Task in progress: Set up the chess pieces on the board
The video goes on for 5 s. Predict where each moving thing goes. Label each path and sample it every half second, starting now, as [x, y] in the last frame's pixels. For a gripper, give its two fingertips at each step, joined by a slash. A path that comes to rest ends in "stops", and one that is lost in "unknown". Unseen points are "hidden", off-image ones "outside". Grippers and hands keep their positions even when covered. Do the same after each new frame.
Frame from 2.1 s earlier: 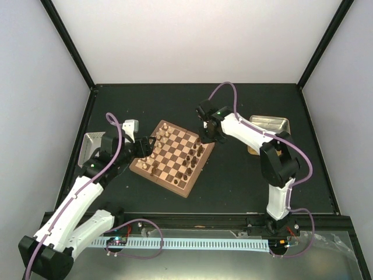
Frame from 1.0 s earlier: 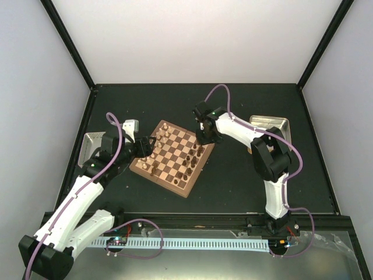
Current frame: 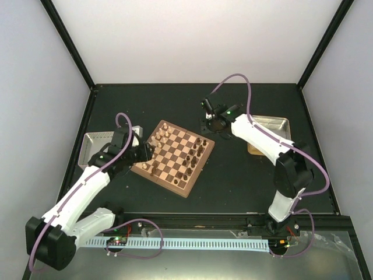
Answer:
dark brown chess piece: [153, 171] [153, 171] [154, 170] [163, 160] [175, 144] [177, 145] [175, 140] [173, 135] [173, 129] stops
left gripper: [154, 146]/[151, 158] [156, 158]/[153, 167] [158, 165]/[155, 173] [164, 157]/[163, 163] [175, 146]/[176, 149] [177, 147]/[177, 150] [175, 144]/[176, 147] [173, 142]/[174, 145] [169, 134]/[171, 137] stops
right gripper: [202, 130]/[209, 133] [202, 132]/[207, 136] [203, 134]/[205, 139] [194, 132]/[197, 140] [177, 138]/[180, 142] [176, 143]/[178, 146] [176, 136]/[178, 139] [176, 130]/[177, 133] [176, 123]/[177, 127] stops

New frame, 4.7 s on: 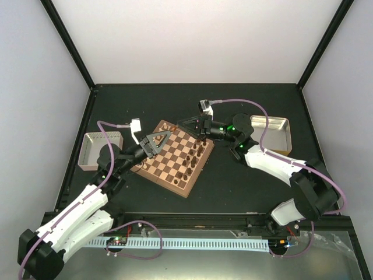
dark brown chess piece: [173, 129] [174, 130] [185, 128] [204, 127] [206, 128] [210, 129] [211, 129] [212, 130] [205, 139] [184, 170] hidden
left gripper: [169, 131]/[171, 134] [169, 132]/[171, 135] [169, 142]/[170, 146] [175, 169]/[174, 172] [181, 162]/[179, 168] [185, 165]/[183, 170] [186, 165]/[184, 170] [186, 166]/[184, 170] [176, 152]/[174, 158] [154, 147]/[151, 158] [152, 152]/[149, 163]
right gripper: [177, 123]/[178, 127] [177, 125]/[178, 128] [187, 124]/[188, 128] [207, 124]/[207, 129] [209, 127]/[209, 131] [211, 128]/[212, 132] [212, 128]/[213, 132] [213, 128]/[213, 132] [206, 137]/[207, 142] [185, 169]/[183, 175] [180, 182]/[178, 188]

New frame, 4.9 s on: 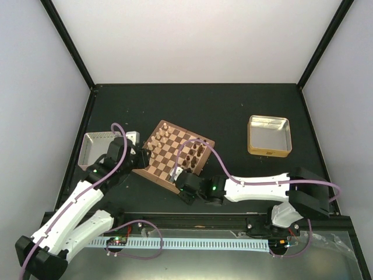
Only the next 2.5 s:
left gripper: [152, 152]/[149, 163] [152, 151]/[149, 162] [152, 151]/[149, 162] [154, 151]/[151, 162] [150, 145]/[147, 158] [126, 139]/[128, 156]
right gripper: [180, 183]/[178, 188] [180, 181]/[177, 187] [180, 181]/[177, 186] [181, 179]/[178, 186] [214, 136]/[216, 150] [249, 129]/[247, 150]

